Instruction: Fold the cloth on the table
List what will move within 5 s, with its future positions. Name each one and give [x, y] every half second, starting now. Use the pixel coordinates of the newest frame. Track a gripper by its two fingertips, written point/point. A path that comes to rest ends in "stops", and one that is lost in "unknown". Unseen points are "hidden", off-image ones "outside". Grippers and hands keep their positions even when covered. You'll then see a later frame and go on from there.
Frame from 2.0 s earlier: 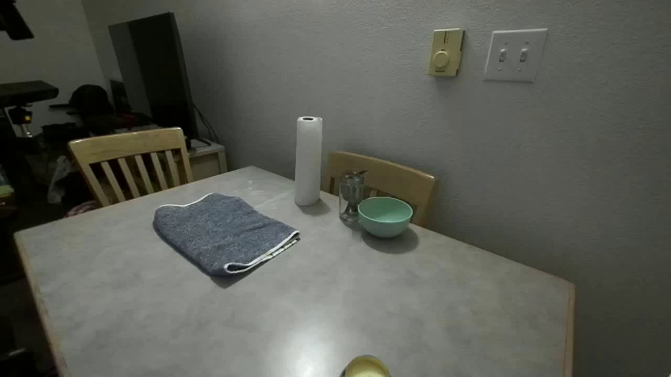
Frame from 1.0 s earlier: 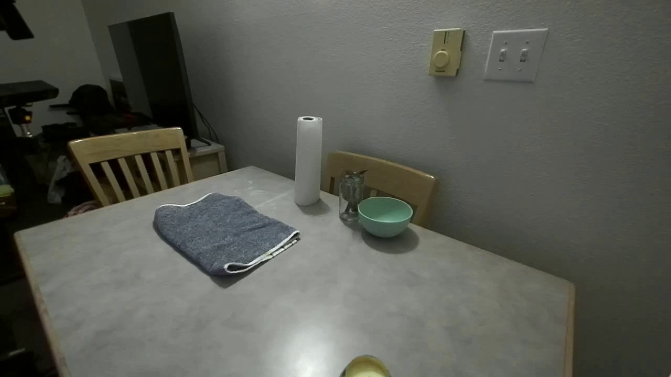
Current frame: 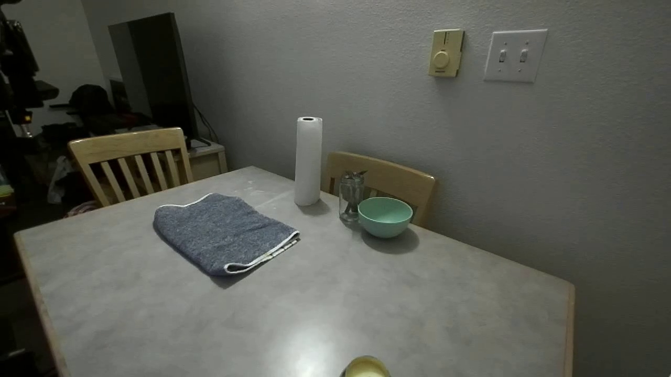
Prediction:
gripper: [7, 105]/[33, 104] [9, 103]/[35, 101] [50, 144]/[66, 132] [53, 152]/[68, 139] [72, 165]/[86, 150] [93, 212]/[105, 191] [93, 210]/[106, 190] [107, 238]/[120, 215] [134, 274]/[144, 248] [143, 271]/[150, 246] [178, 258]/[179, 232]

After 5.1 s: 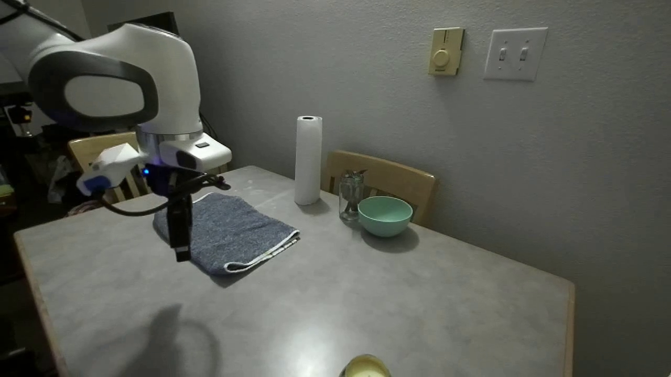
blue-gray striped towel: [224, 234] [224, 234] [224, 234] [224, 234] [224, 234] [224, 234] [224, 234] [225, 234] [226, 235] [232, 240] [254, 249]
gripper: [187, 257]/[186, 231] [209, 258]/[200, 235] [215, 258]/[204, 237] [239, 255]/[226, 235] [242, 256]/[228, 237] [259, 249]/[244, 231] [276, 256]/[261, 238] [279, 261]/[266, 243] [276, 259]/[268, 246] [273, 255]/[271, 252] [308, 257]/[307, 255]

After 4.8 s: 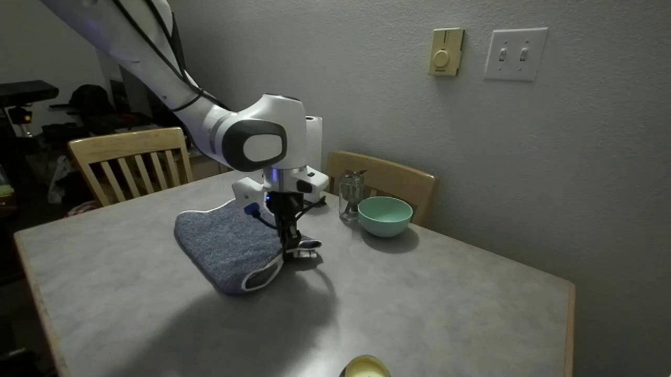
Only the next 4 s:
blue-gray striped towel: [242, 245] [269, 254] [263, 247] [255, 237] [247, 227] [246, 235] [244, 237] stops
gripper: [288, 258]/[287, 257] [321, 252]/[320, 250] [282, 230]/[282, 229] [254, 210]/[253, 209] [244, 199]/[242, 198] [241, 214]/[240, 214] [241, 221]/[234, 216] [242, 206]/[229, 197] [243, 181]/[228, 173]

